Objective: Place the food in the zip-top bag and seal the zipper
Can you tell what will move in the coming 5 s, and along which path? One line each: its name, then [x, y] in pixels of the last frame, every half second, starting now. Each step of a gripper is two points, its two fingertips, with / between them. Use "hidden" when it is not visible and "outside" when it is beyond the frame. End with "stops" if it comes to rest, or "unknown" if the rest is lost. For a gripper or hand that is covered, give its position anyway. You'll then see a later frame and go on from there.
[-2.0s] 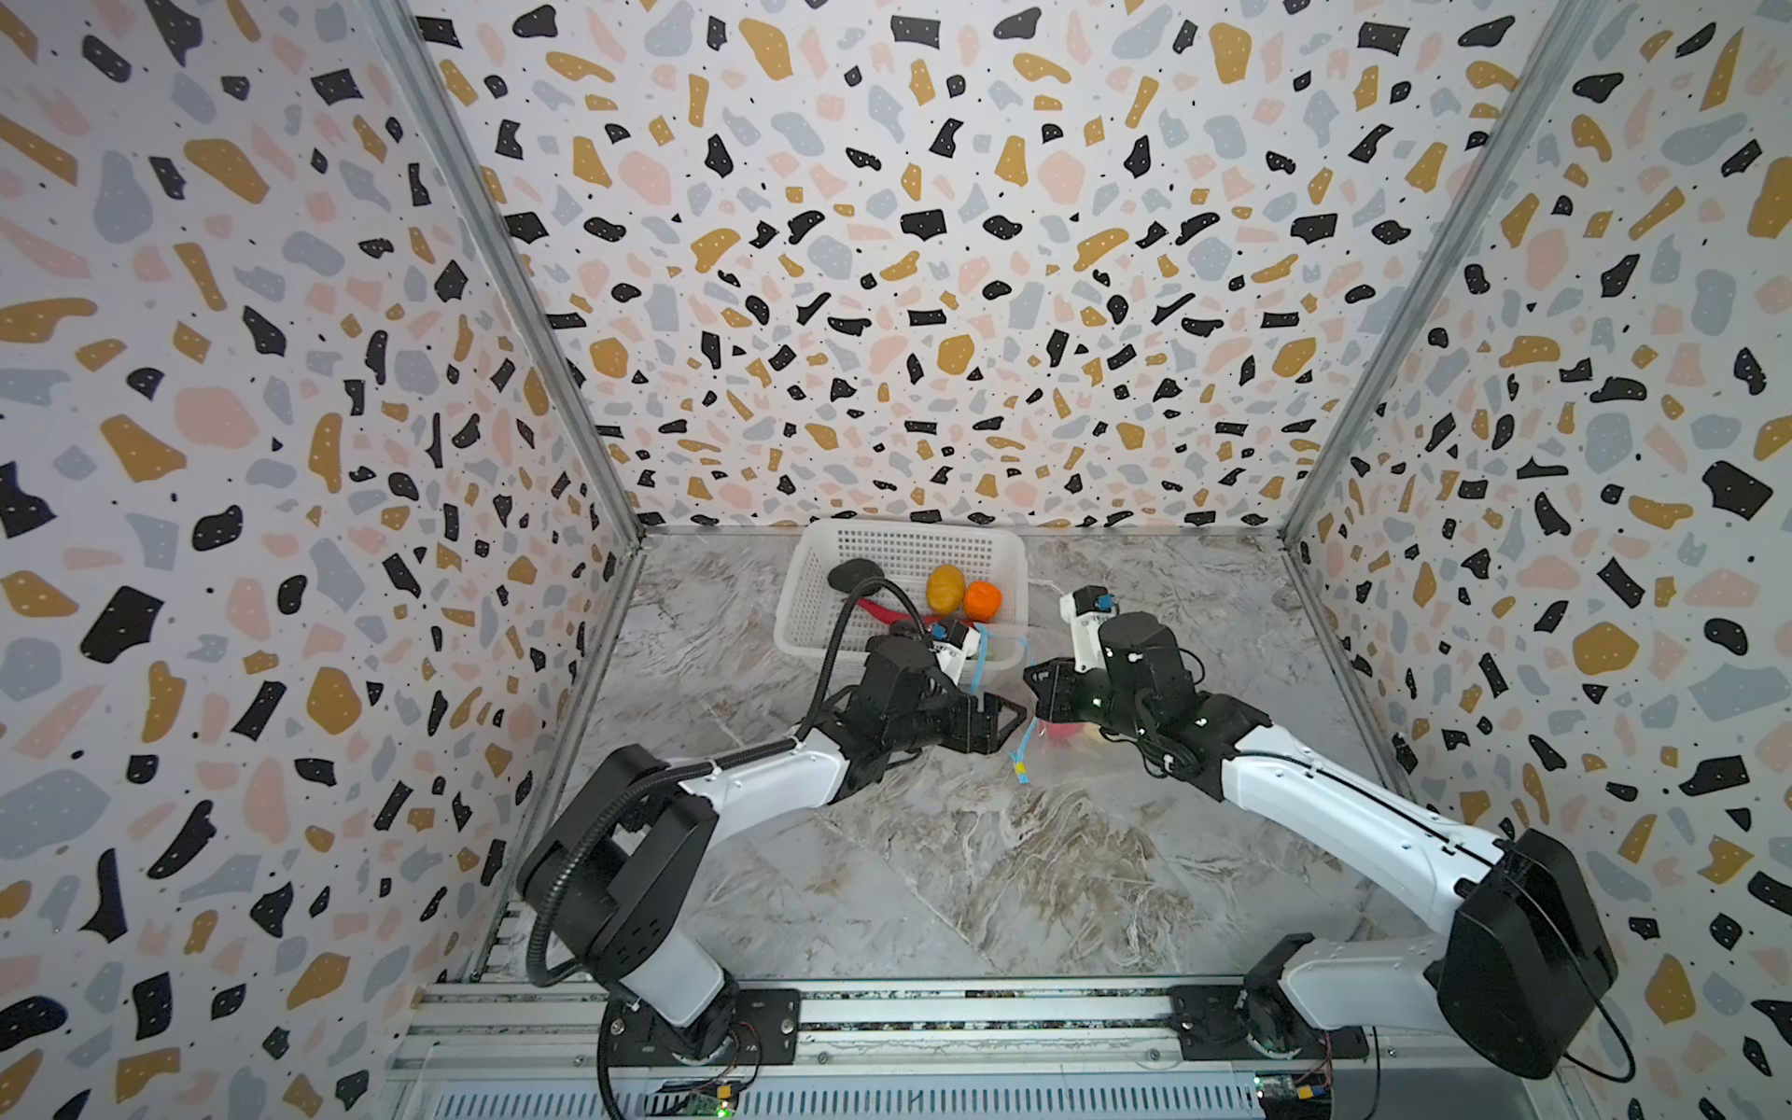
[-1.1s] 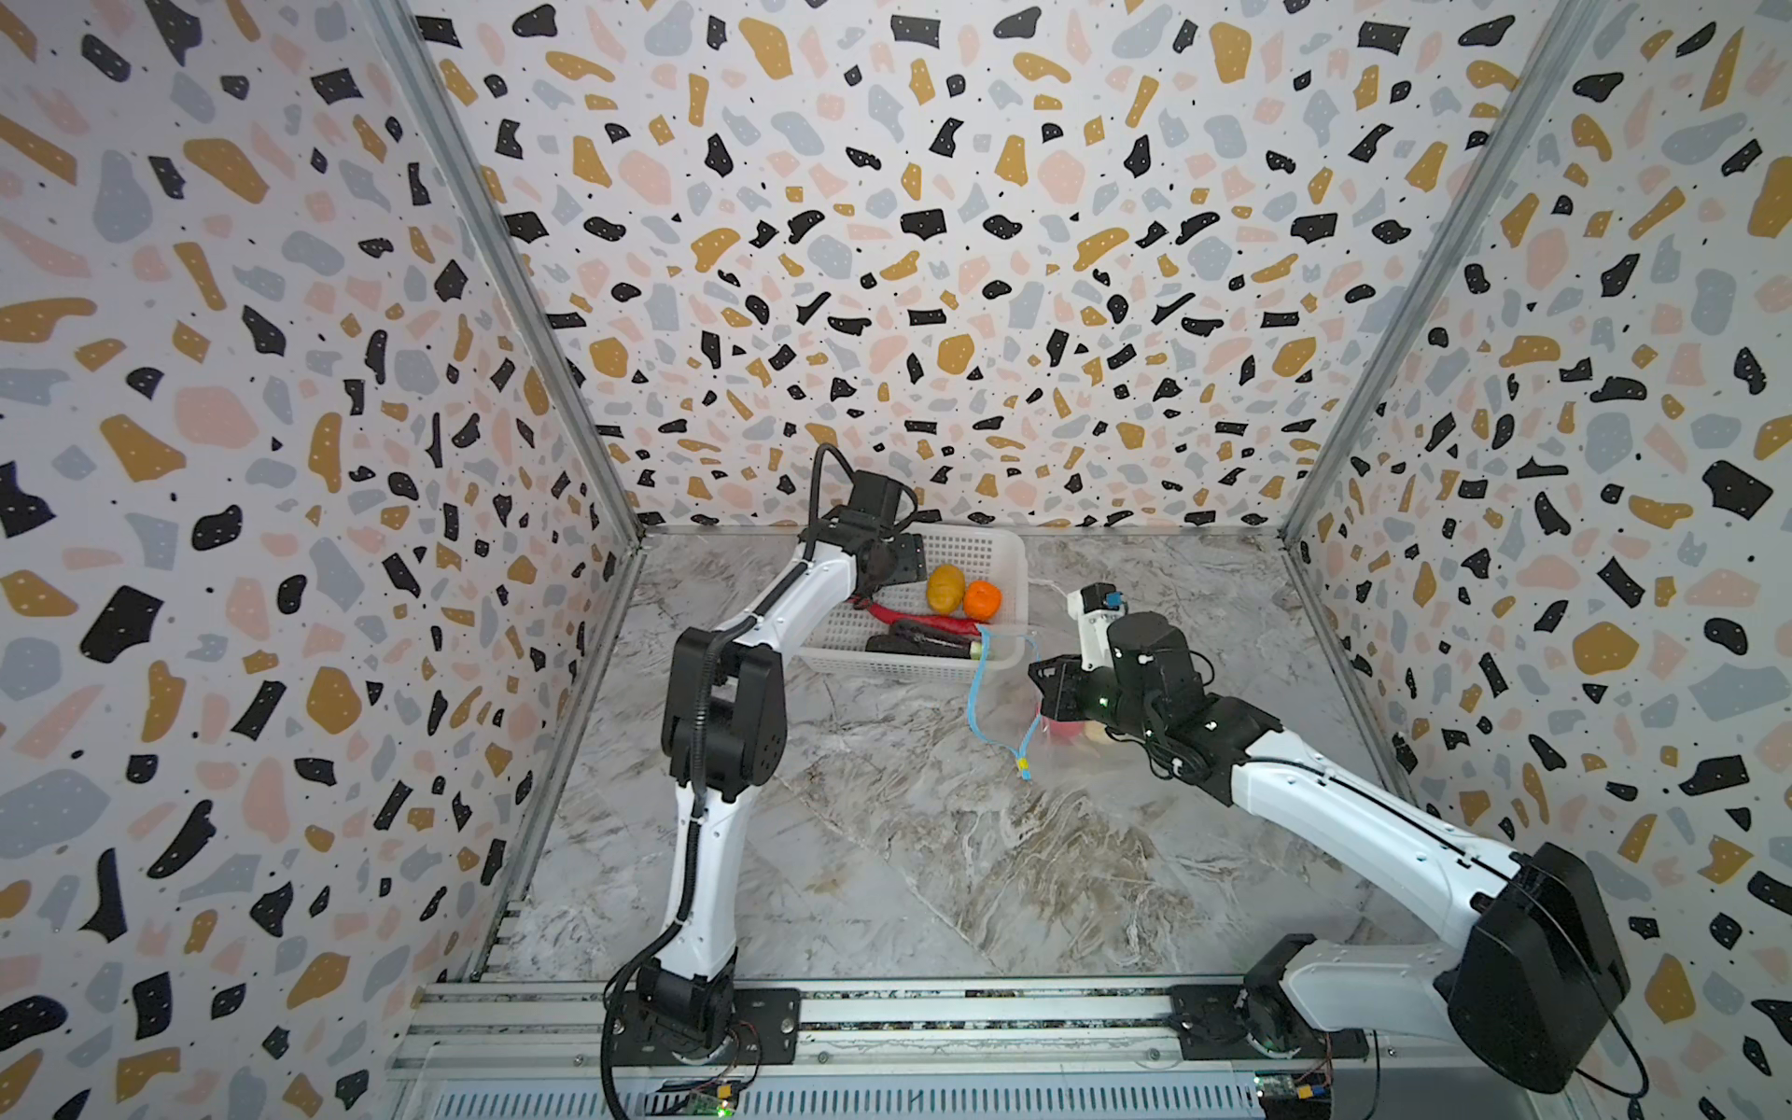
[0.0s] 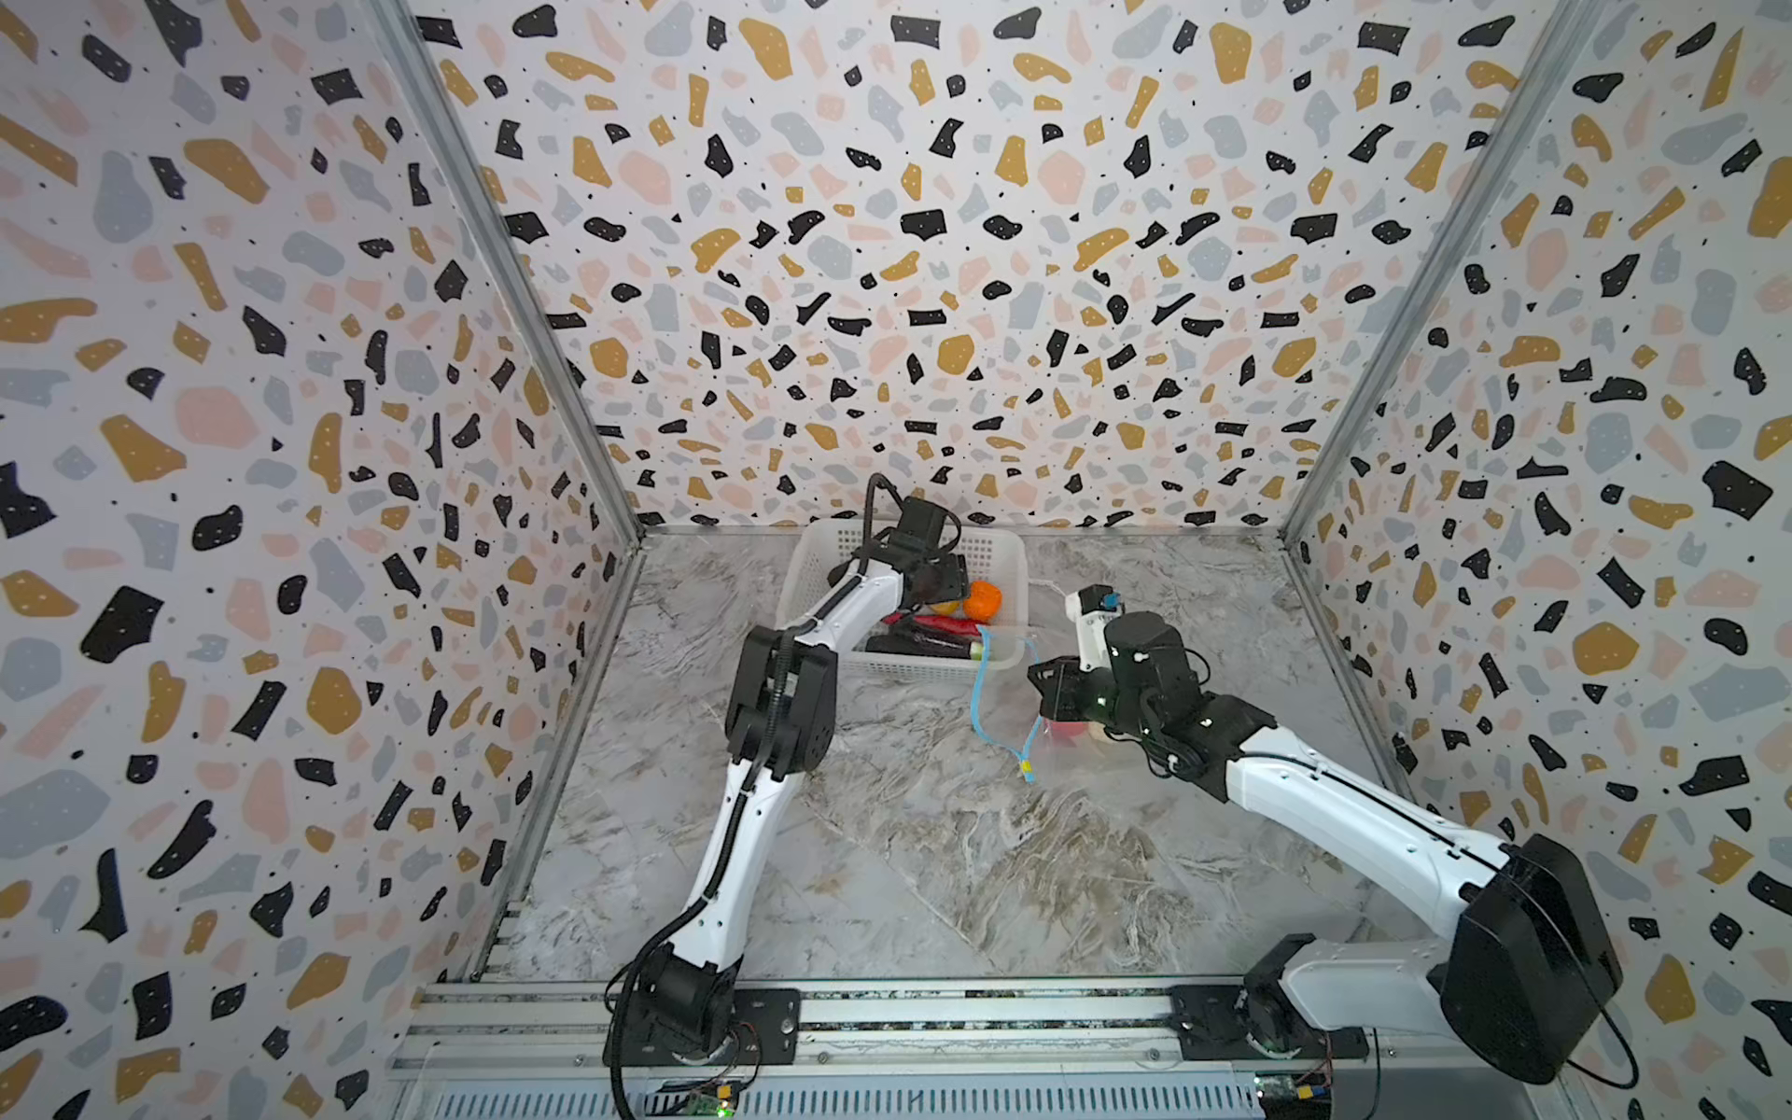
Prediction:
yellow fruit: [944, 591] [939, 591] [924, 598] [945, 623] [994, 672] [1005, 680] [1011, 685] [1016, 689] [1020, 698] stops
left gripper: [949, 577]/[955, 602] [944, 577]/[948, 603] [935, 584]/[933, 613] [954, 610]/[945, 644] [1005, 666]/[983, 703] [1016, 675]/[997, 708] [1022, 678]/[1002, 711] [1027, 681]/[1008, 713] [1033, 684]/[1012, 717] [1036, 683]/[1011, 719] [1020, 651]/[1002, 688]

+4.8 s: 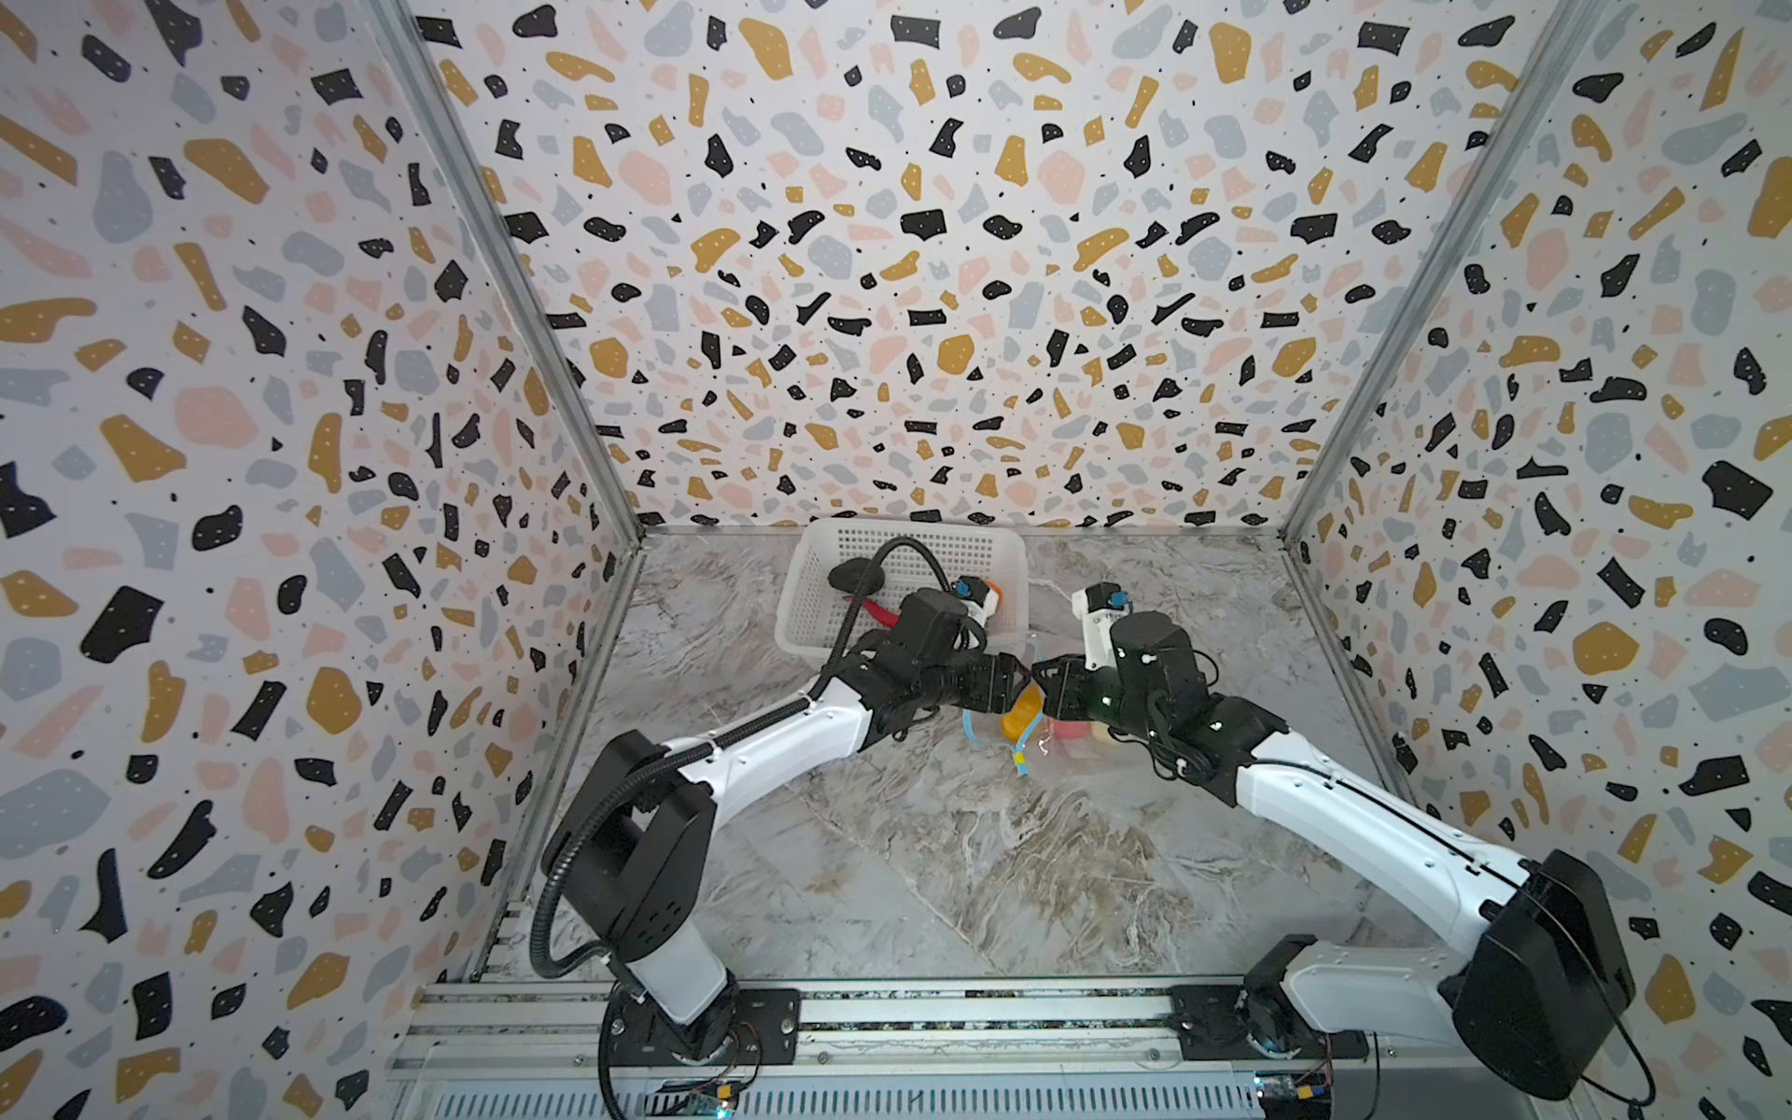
left gripper: [1028, 672]/[1005, 708] [1008, 619]/[997, 658] [966, 582]/[963, 619] [906, 566]/[906, 594] [895, 570]/[898, 598] [875, 565]/[880, 591] [885, 563]/[886, 591] [892, 563]/[892, 591] [910, 567]/[908, 595] [924, 567]/[920, 598] [907, 563]/[899, 591]

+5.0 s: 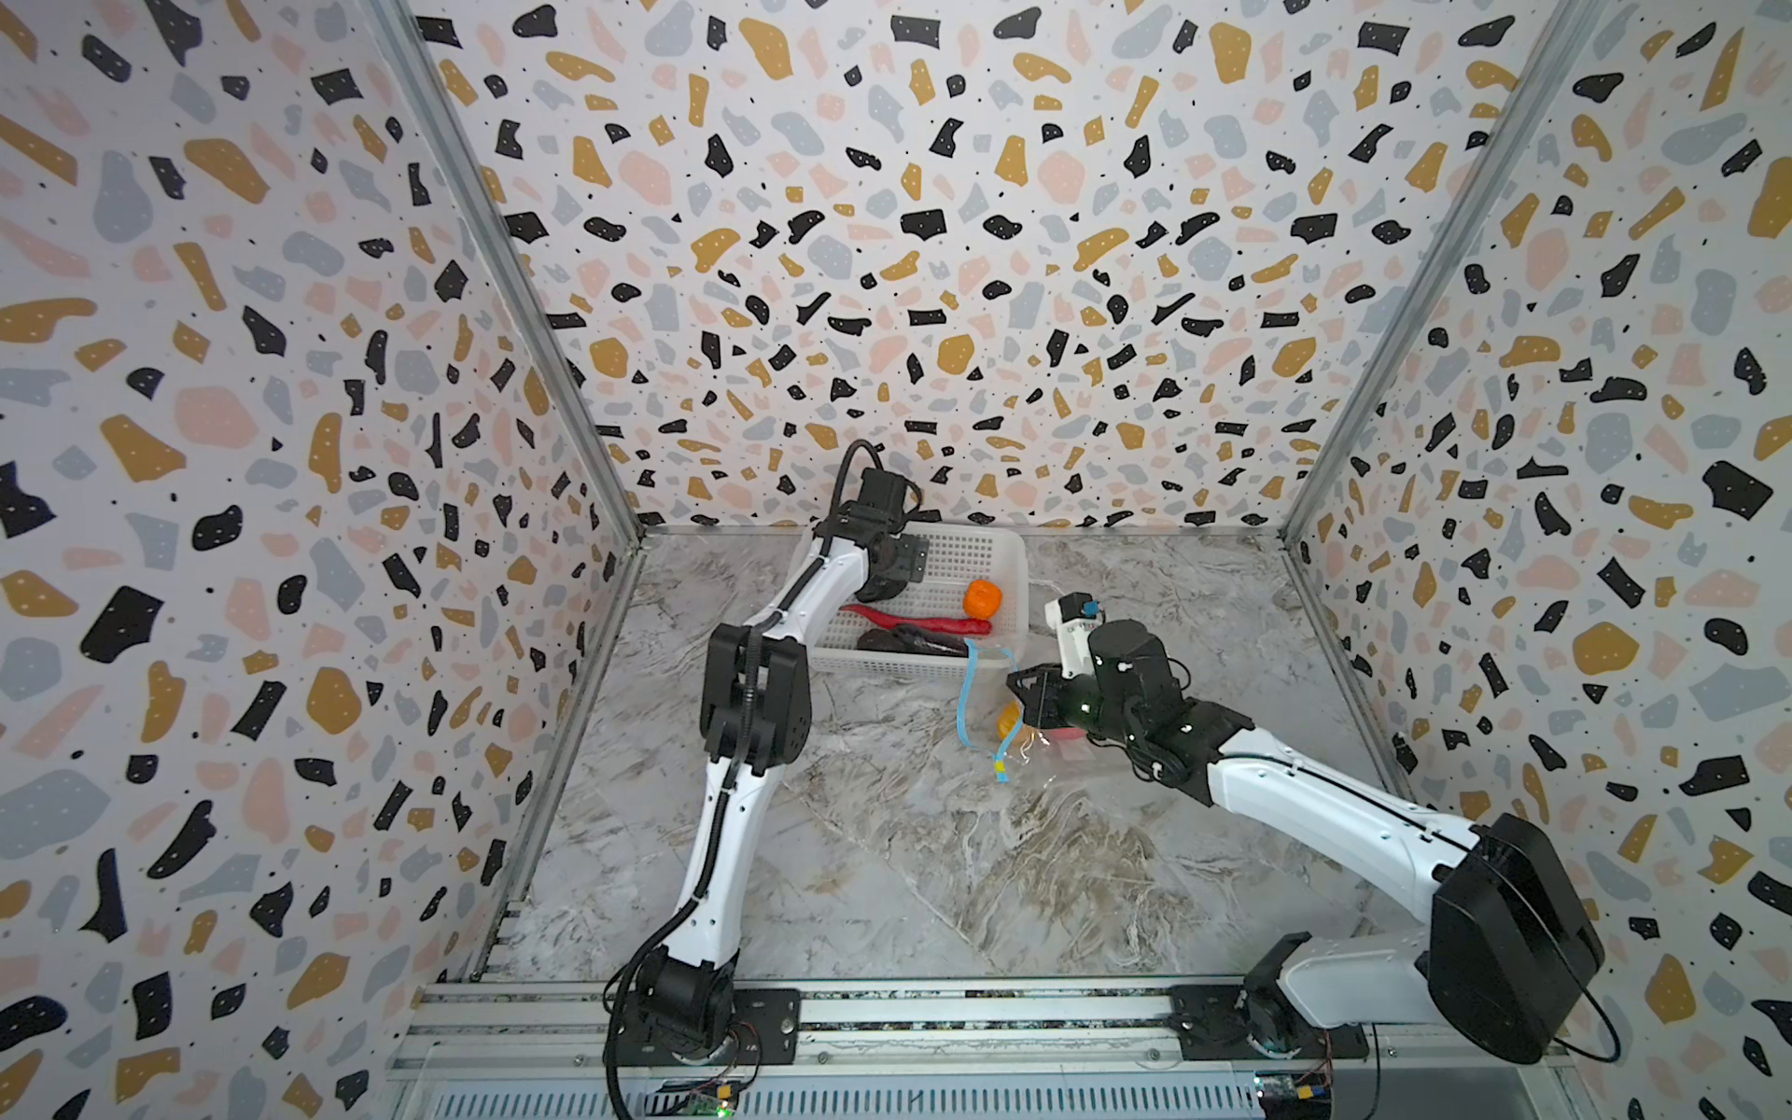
dark avocado: [879, 585] [882, 588] [877, 588] [872, 584] [919, 631] [953, 685] [971, 688] [981, 680] [989, 690] [1053, 742] [1080, 761]
left gripper: [907, 563]/[899, 591] [902, 577]/[896, 605] [894, 577]/[888, 605] [889, 569]/[884, 601] [940, 622]/[924, 656] [973, 679]/[947, 717] [993, 680]/[967, 719] [1001, 671]/[978, 708] [1007, 673]/[984, 712] [1008, 671]/[986, 710] [1006, 641]/[986, 682]

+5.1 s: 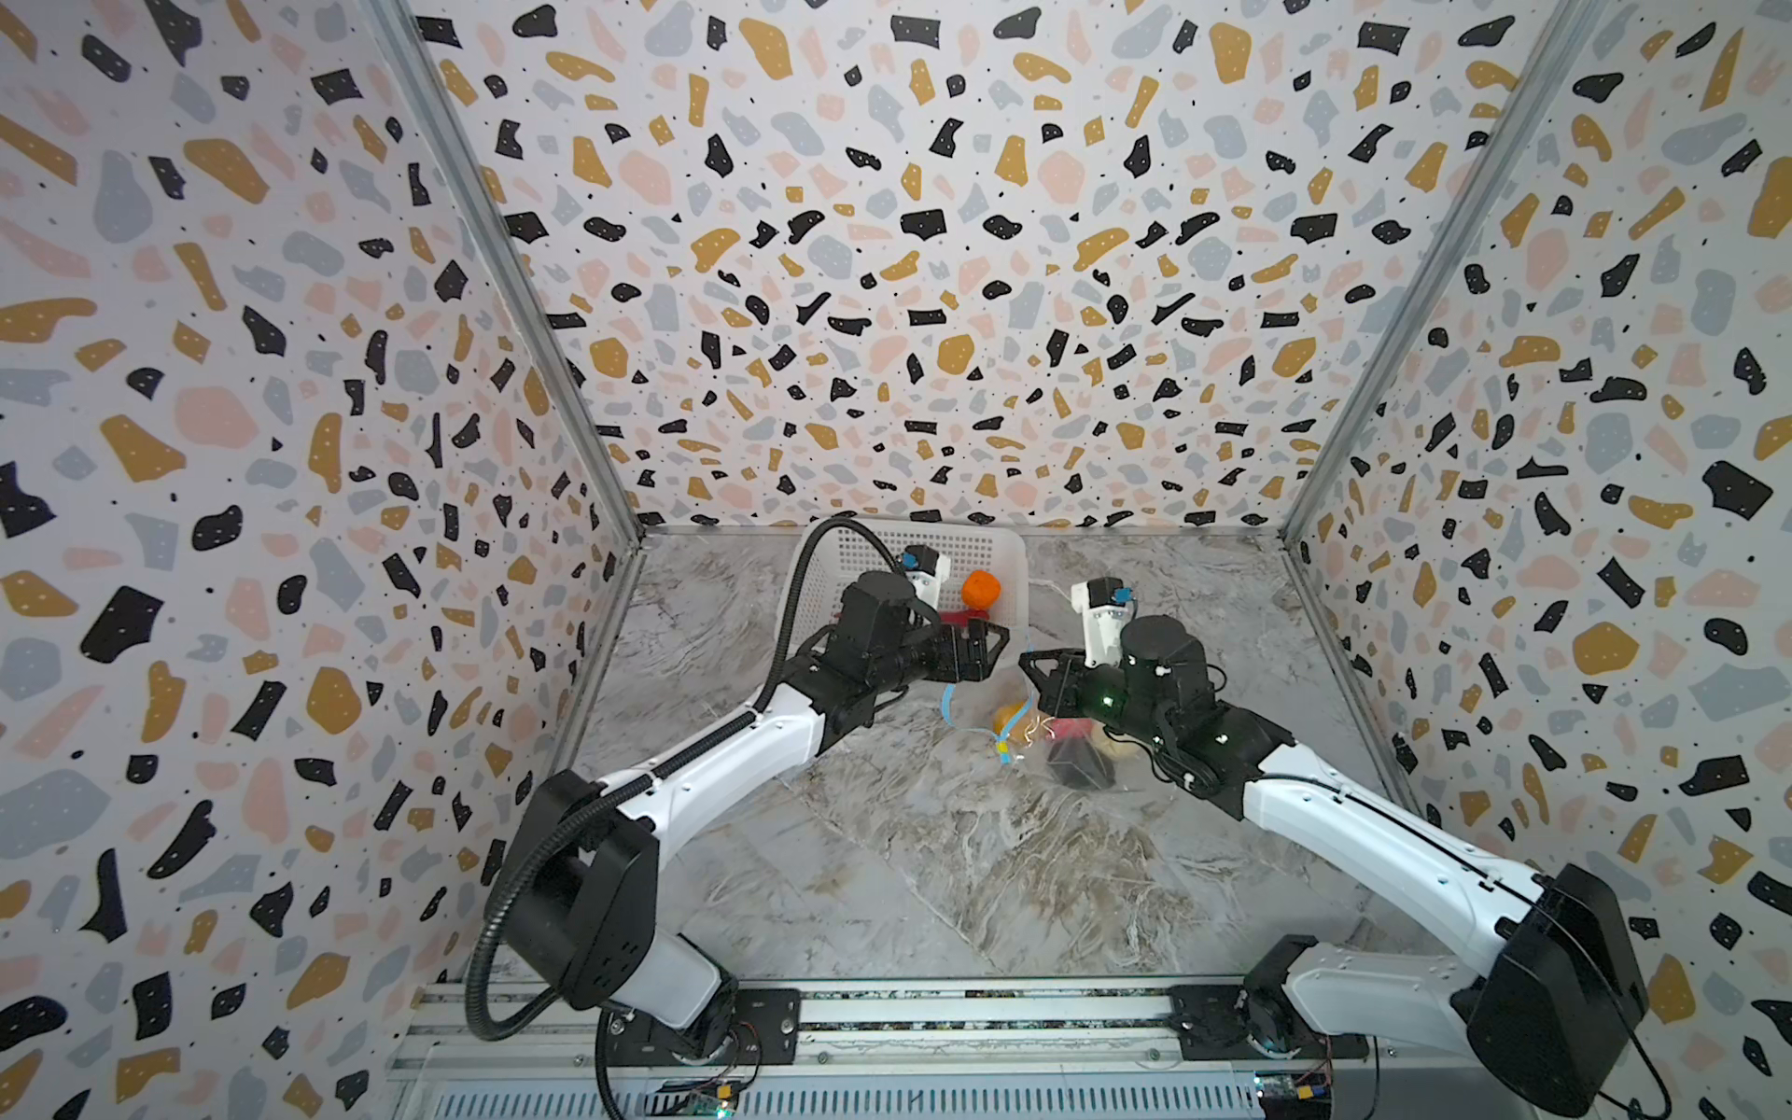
orange fruit: [980, 591] [980, 591] [980, 591] hidden hidden hidden hidden hidden [980, 664] [994, 664] [1000, 674]
left gripper: [1005, 633]/[986, 675] [980, 568]/[972, 605] [975, 555]/[971, 589] [982, 565]/[978, 597] [990, 575]/[984, 606] [971, 570]/[967, 600] [949, 564]/[945, 592] [944, 571]/[935, 605] [997, 664]/[972, 694] [1008, 661]/[983, 694] [1012, 671]/[990, 705]
right gripper: [1019, 658]/[1025, 666] [1024, 663]/[1029, 671] [1034, 668]/[1040, 676] [1044, 671]/[1050, 679] [1054, 674]/[1059, 683] [1053, 675]/[1059, 683] [1050, 673]/[1055, 682] [1047, 664]/[1053, 672] [1042, 652]/[1047, 661] stops

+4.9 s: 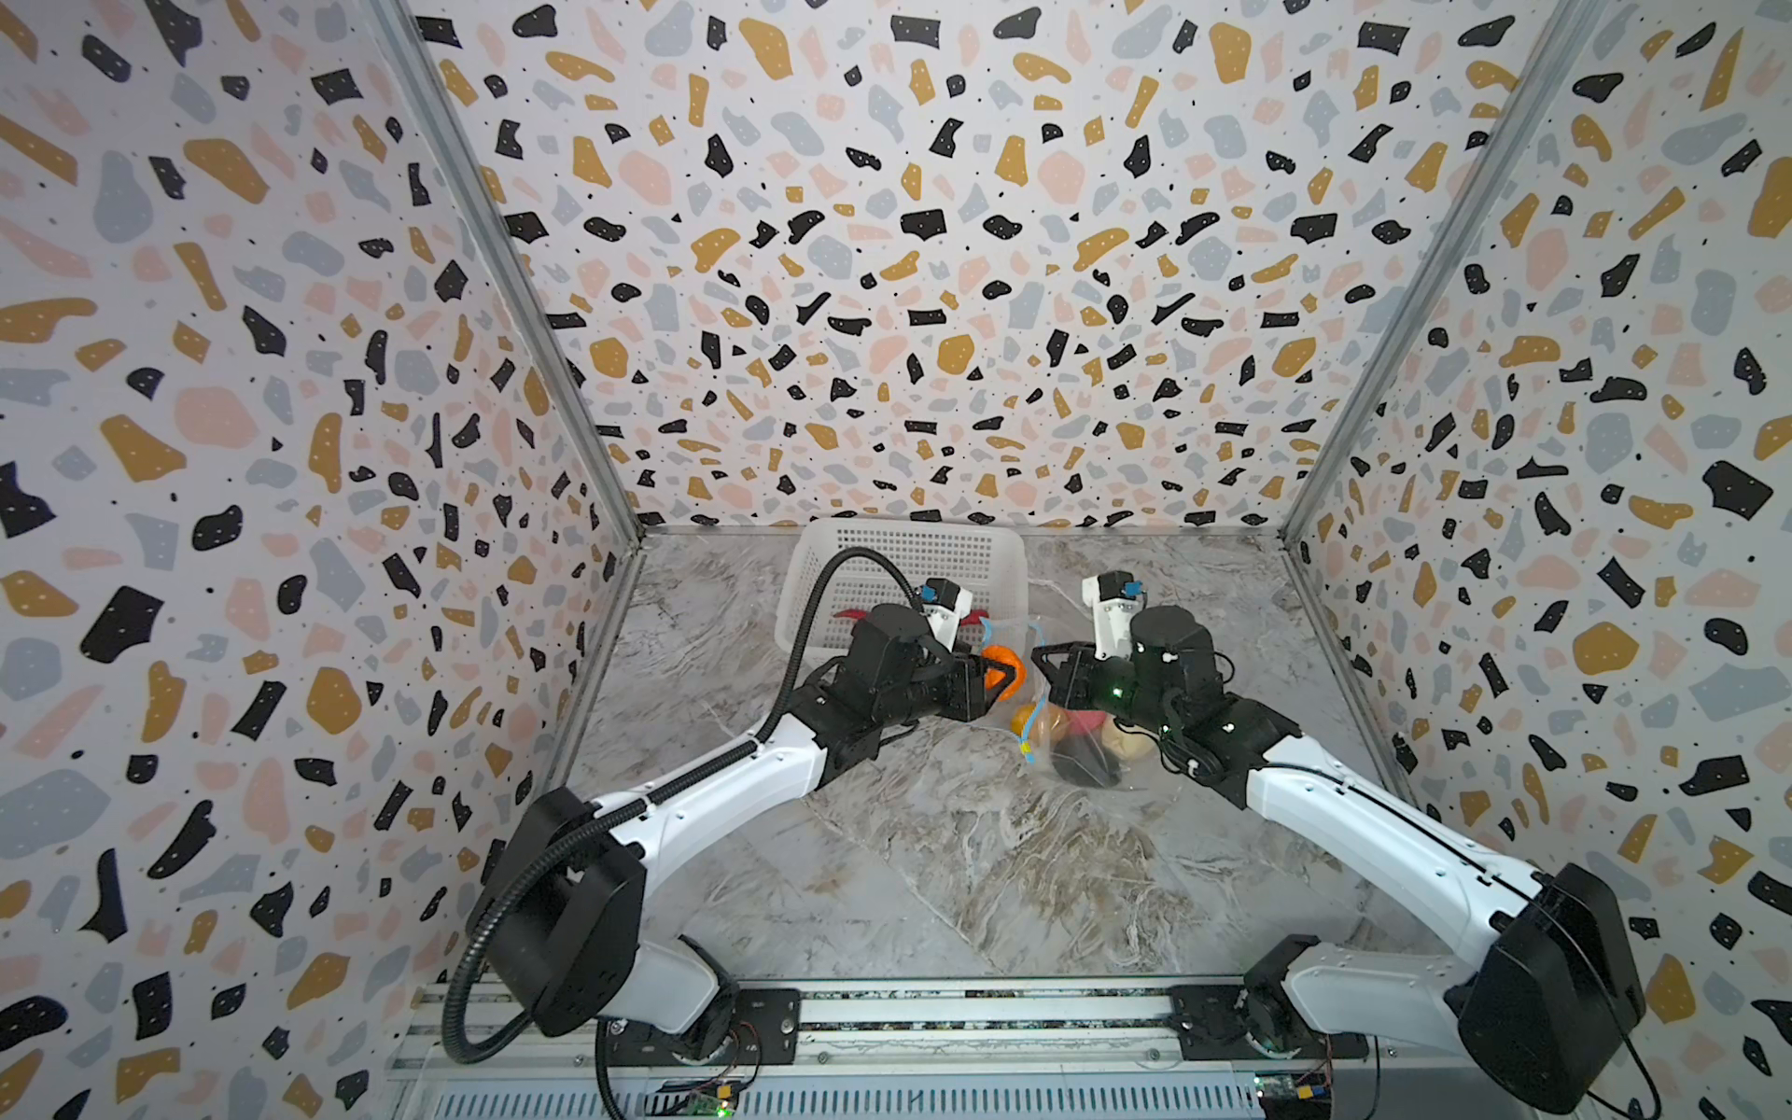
orange fruit: [1000, 672] [1002, 683] [1008, 700] [1008, 702] [1007, 705] [1005, 711] stops
left gripper: [1011, 669]/[988, 703] [1016, 680]/[994, 714] [1025, 680]/[1002, 720] [972, 609]/[960, 647] [934, 573]/[929, 609] [918, 580]/[916, 613] [900, 595]/[894, 626] [914, 618]/[899, 652] [927, 605]/[899, 641] [923, 607]/[896, 637] [907, 602]/[881, 630]

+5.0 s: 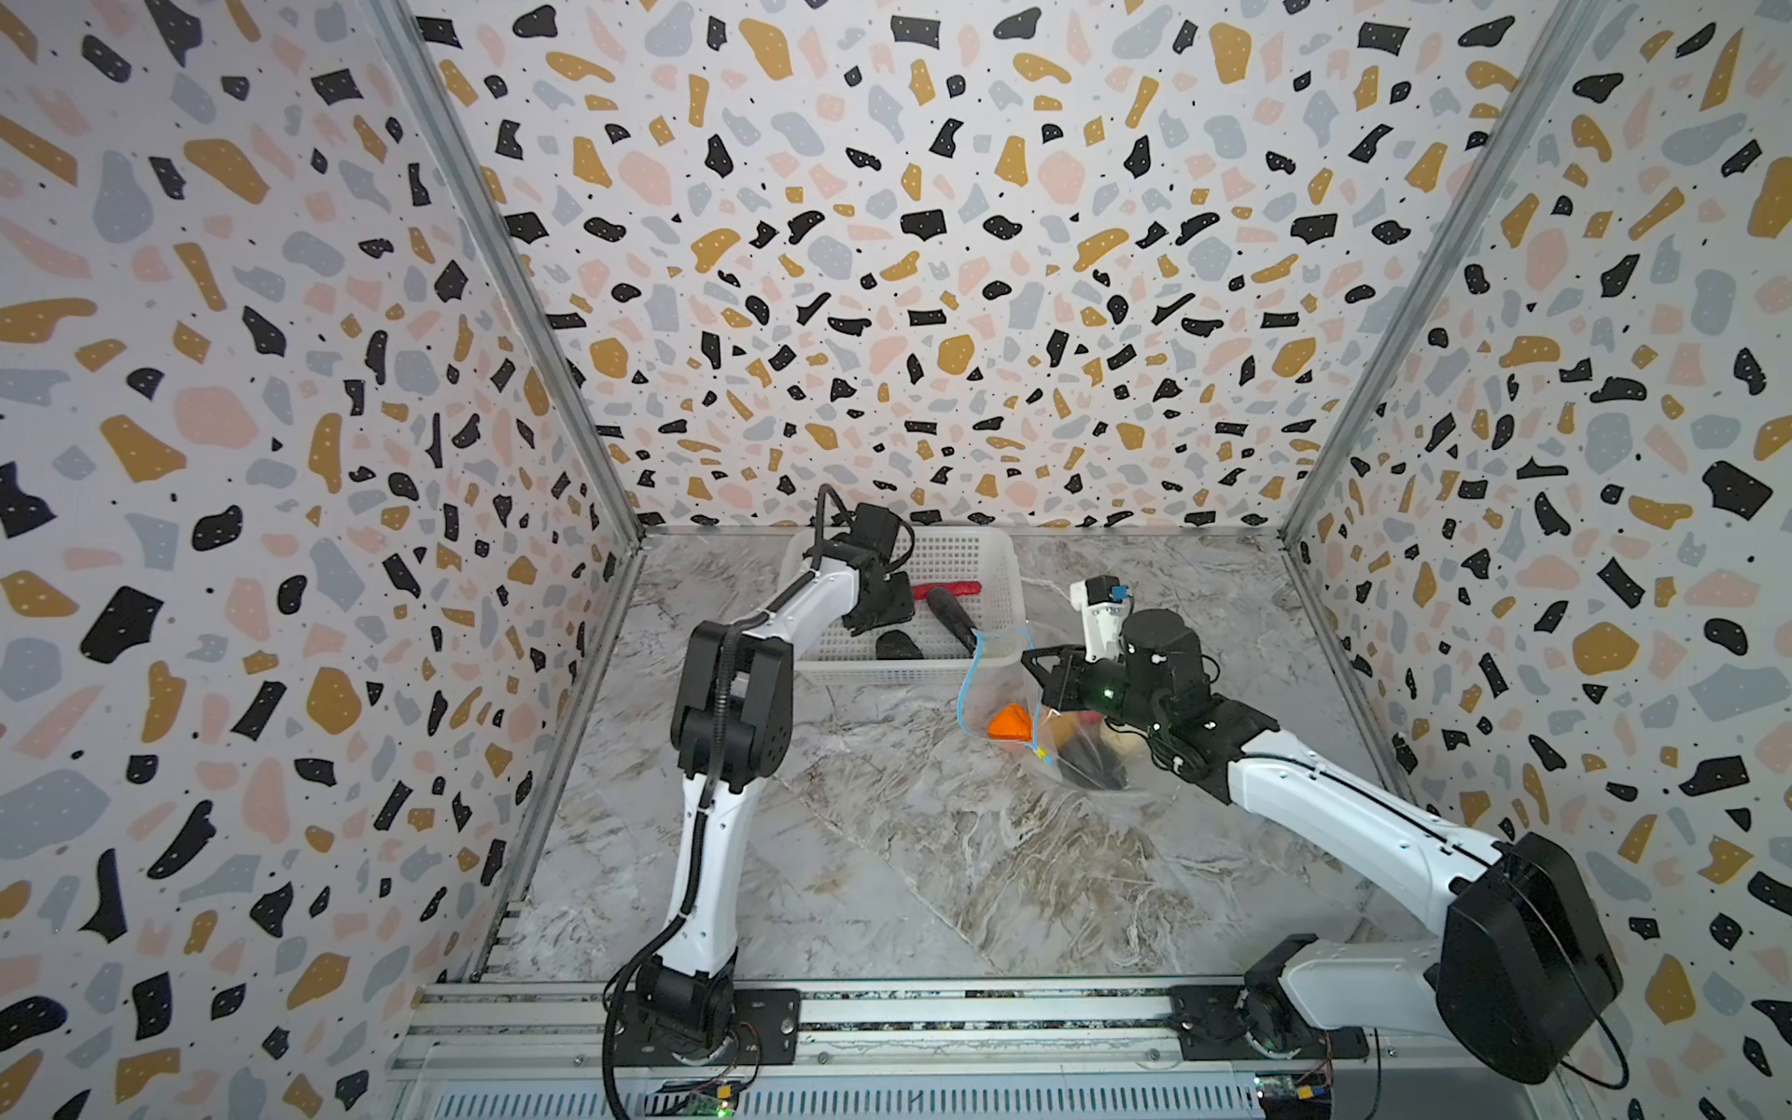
small black food piece: [899, 644] [899, 644] [899, 644] [899, 643] [899, 642] [900, 640] [900, 629] [899, 616] [899, 619] [916, 630] [955, 655]
left gripper: [907, 602]/[882, 630] [903, 604]/[874, 632] [903, 610]/[872, 638] [908, 620]/[875, 645] [917, 633]/[880, 646] [920, 638]/[885, 647] [917, 626]/[888, 637] [913, 608]/[885, 627] [913, 605]/[888, 630] [930, 619]/[907, 647] [974, 641]/[949, 675]

